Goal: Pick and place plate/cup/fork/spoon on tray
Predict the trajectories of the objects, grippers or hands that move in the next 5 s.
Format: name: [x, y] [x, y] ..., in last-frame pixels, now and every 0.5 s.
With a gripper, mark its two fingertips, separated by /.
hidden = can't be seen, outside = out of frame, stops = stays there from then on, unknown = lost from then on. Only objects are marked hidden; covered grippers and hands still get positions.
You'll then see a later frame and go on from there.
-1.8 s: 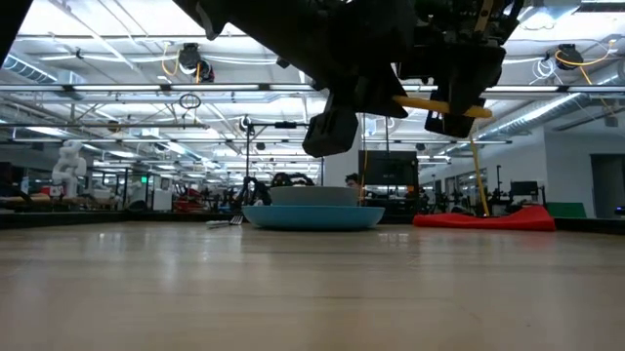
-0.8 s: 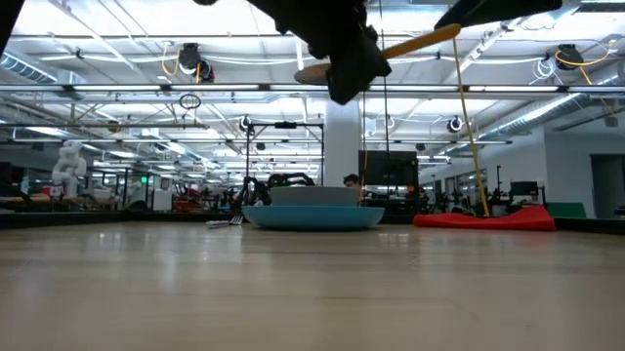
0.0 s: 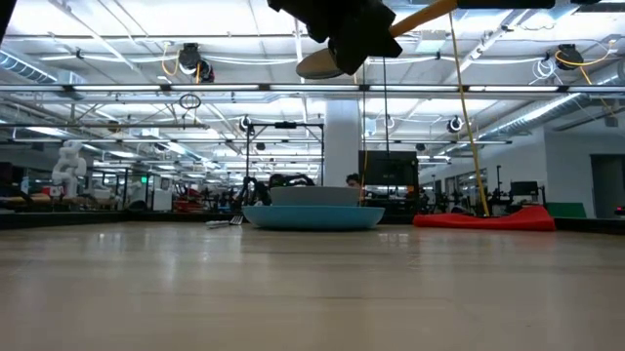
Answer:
spoon with yellow handle: [375, 39] [377, 39] [376, 40] [377, 49] [372, 64] [363, 82] [354, 100] [348, 124] [342, 149] [338, 171] [341, 177]
robot's left gripper: [392, 48]/[394, 50] [395, 48]/[397, 50] [394, 47]/[397, 51] [398, 31]/[414, 42] outside outside [302, 28]/[309, 22] [265, 27]/[267, 23] [243, 19]/[244, 16] stops
robot's right gripper: outside outside outside [460, 1]/[458, 1] [449, 18]/[447, 18] [425, 51]/[424, 49] [409, 60]/[408, 58] [380, 88]/[379, 87] [374, 114]/[373, 113] [370, 132]/[366, 129] [374, 136]/[368, 132]

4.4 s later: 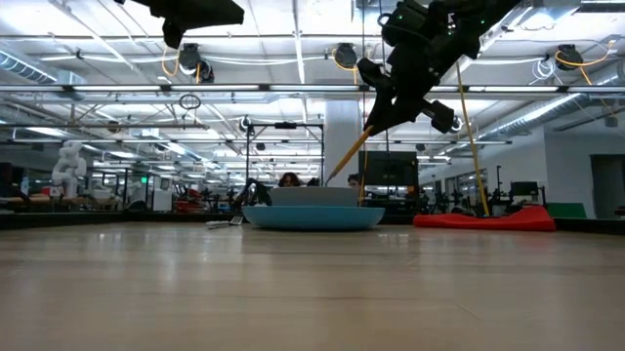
spoon with yellow handle: [337, 170] [340, 176] [342, 184] [341, 192] stops
robot's left gripper: [243, 20]/[244, 16] [243, 20]/[244, 16] [244, 19]/[244, 16] [244, 16]/[245, 12] [243, 19]/[244, 15] [244, 16]/[244, 13] [241, 44]/[241, 43] [239, 61]/[239, 61] [214, 78]/[214, 78] [191, 78]/[191, 78] [187, 81]/[187, 81]
robot's right gripper: [371, 131]/[368, 129] [373, 135]/[367, 131] [379, 141]/[372, 136] [380, 149]/[375, 145] [377, 107]/[375, 109] [390, 44]/[389, 45] [416, 41]/[416, 41] [432, 71]/[432, 71] [454, 105]/[454, 105] [468, 102]/[468, 102] [477, 94]/[477, 94]

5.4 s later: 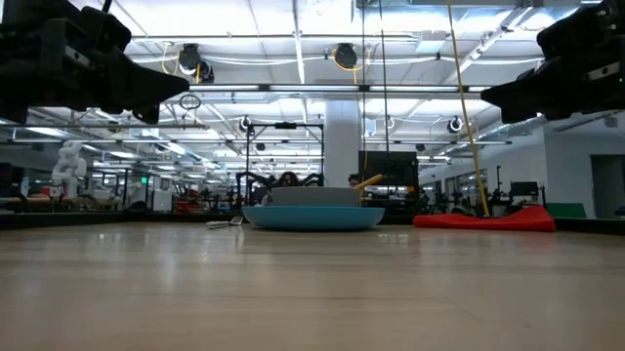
robot's left gripper: [188, 83]/[188, 83] [185, 81]/[184, 81] [177, 88]/[177, 87] [170, 83]/[170, 83] [156, 87]/[156, 87] [146, 82]/[146, 82] [147, 86]/[146, 86] stops
robot's right gripper: [487, 97]/[487, 97] [498, 84]/[498, 84] stops

